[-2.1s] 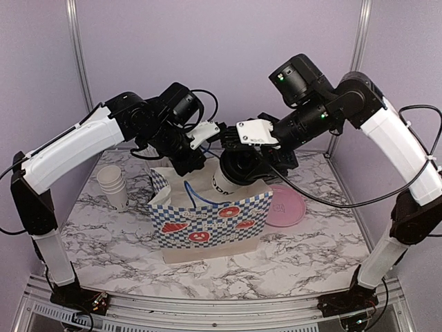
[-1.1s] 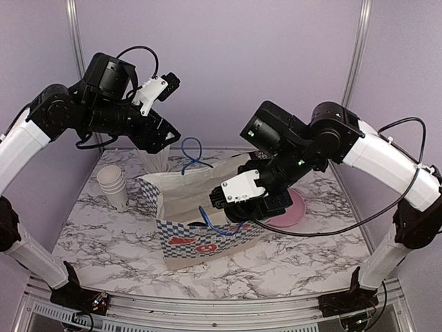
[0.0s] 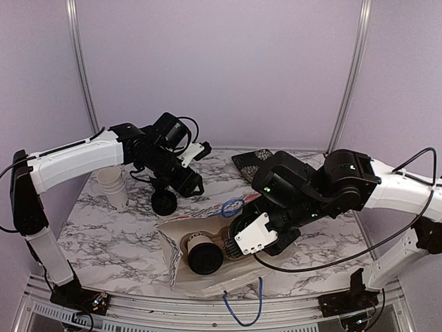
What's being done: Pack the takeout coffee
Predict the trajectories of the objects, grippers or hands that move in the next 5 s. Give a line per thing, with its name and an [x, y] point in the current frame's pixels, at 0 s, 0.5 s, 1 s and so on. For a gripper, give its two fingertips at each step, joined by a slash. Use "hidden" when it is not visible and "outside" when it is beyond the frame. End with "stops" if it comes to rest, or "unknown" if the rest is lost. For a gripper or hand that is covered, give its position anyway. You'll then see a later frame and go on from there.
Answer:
blue checkered paper bag: [227, 248] [227, 255] [227, 255] [227, 255] [227, 253] [224, 242] [213, 221] [210, 216] stops
white coffee cup with black lid: [245, 228] [240, 236] [238, 238] [237, 240] [236, 240] [236, 239] hidden hidden hidden hidden hidden
white coffee cup with black lid: [203, 254] [204, 256] [204, 256] [204, 256] [204, 255] [203, 250] [196, 238] [194, 230] [193, 222] [192, 220] [191, 219]
robot's left gripper: [188, 181]/[202, 193] [194, 191]/[206, 202] [196, 198]/[207, 208] [196, 199]/[207, 209] [196, 200]/[207, 210] [194, 201]/[205, 210] [185, 194]/[197, 202] [178, 186]/[190, 193] [175, 184]/[188, 191] stops
robot's right gripper: [258, 244]/[243, 219] [257, 253]/[241, 229] [251, 253]/[237, 228] [250, 253]/[236, 230] [248, 250]/[235, 227] [246, 247]/[234, 225] [239, 237]/[230, 215] [237, 233]/[229, 213] [233, 227]/[227, 208] [231, 226]/[227, 207] [231, 225]/[227, 203]

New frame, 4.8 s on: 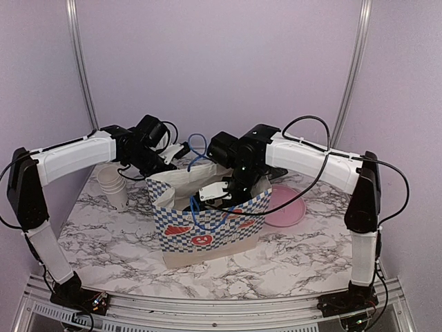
white wrapped straw: hidden hidden hidden hidden [146, 162] [146, 162] [146, 162] [146, 162] [137, 147] [135, 127] [179, 150]
robot's left gripper: [173, 182]/[186, 190] [172, 181]/[186, 188] [173, 174]/[187, 182] [166, 163]/[181, 171] [142, 143]/[158, 150] [125, 144]/[138, 146] [127, 149]/[136, 149] [135, 154]/[138, 154] [124, 143]/[124, 143] [93, 92]/[93, 92] [145, 101]/[145, 101]
robot's right gripper: [231, 225]/[227, 206] [231, 226]/[226, 201] [232, 223]/[226, 195] [234, 216]/[227, 186] [232, 195]/[226, 162] [258, 152]/[256, 123] [300, 146]/[305, 129] [298, 147]/[302, 133] stops

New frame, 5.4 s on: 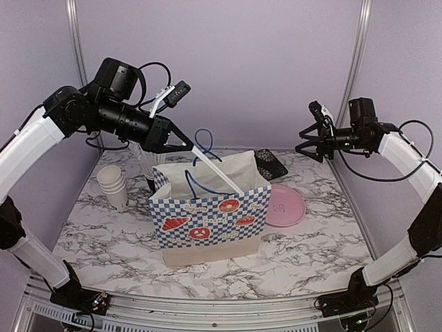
white wrapped straw: [217, 170] [233, 199] hidden hidden hidden hidden hidden hidden hidden hidden hidden
white wrapped straw: [154, 160] [154, 160] [154, 160] [154, 160] [154, 160] [154, 159] [152, 148] [154, 106] [195, 115] [216, 161] hidden
robot's left gripper: [192, 147]/[192, 147] [216, 168]/[225, 174] [142, 121]/[155, 125] [141, 147]/[149, 150] [144, 150]/[151, 152] [149, 151]/[152, 152] [145, 135]/[145, 135] [119, 86]/[119, 86] [151, 79]/[151, 79] [185, 128]/[185, 128] [180, 128]/[193, 133]

